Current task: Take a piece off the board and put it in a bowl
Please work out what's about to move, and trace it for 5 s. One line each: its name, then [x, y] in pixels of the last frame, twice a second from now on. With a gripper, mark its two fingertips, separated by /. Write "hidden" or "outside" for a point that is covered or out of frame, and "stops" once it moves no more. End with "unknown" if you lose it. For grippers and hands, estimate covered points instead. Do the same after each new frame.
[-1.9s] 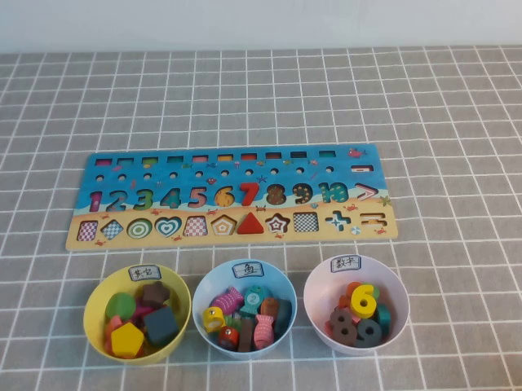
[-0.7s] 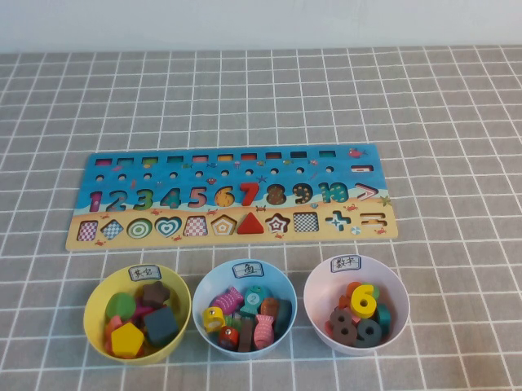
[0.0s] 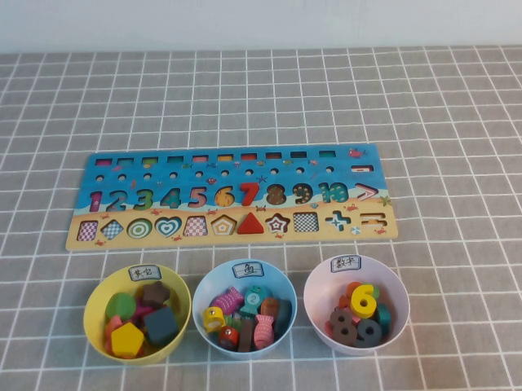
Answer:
robot's right gripper: outside outside [448, 223]/[448, 223] [313, 206]/[313, 206] [269, 202]/[269, 202] [255, 221]/[256, 209] [264, 240]/[263, 214] [251, 233]/[251, 209] [251, 236]/[252, 212] [248, 238]/[249, 214] [247, 235]/[248, 211]

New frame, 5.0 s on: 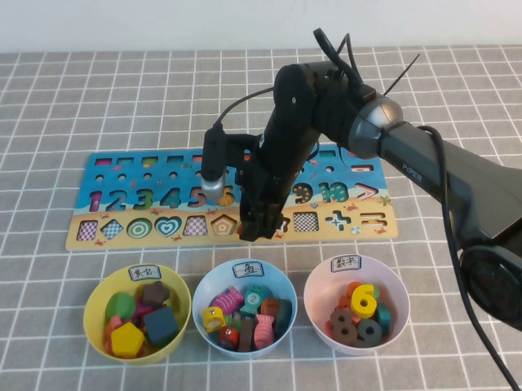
red triangle piece: [250, 224] [250, 224] [250, 224] [250, 224] [250, 218] [242, 217] [199, 236] [157, 254] [134, 291] [140, 315] [151, 327]
robot's right gripper: [247, 235]/[248, 211] [252, 233]/[254, 210] [252, 234]/[253, 211] [251, 229]/[253, 212] [251, 229]/[253, 213] [252, 213]/[255, 196] [233, 188]/[249, 177] [155, 238]/[177, 228] [110, 291]/[135, 279] [136, 314]/[161, 302] [142, 322]/[166, 311]

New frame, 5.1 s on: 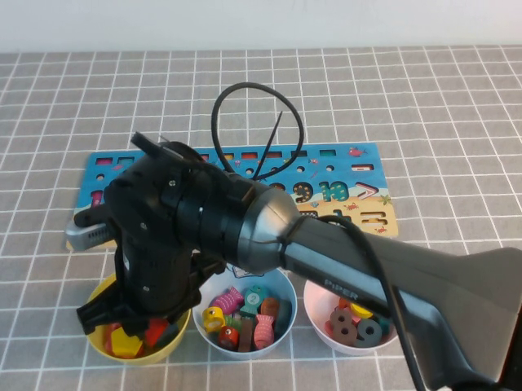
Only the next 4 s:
robot's right gripper: [143, 327]/[167, 316] [136, 331]/[173, 314] [128, 281]/[141, 274] [208, 247]/[208, 247] [464, 349]/[464, 349] [465, 349]/[465, 349] outside outside outside

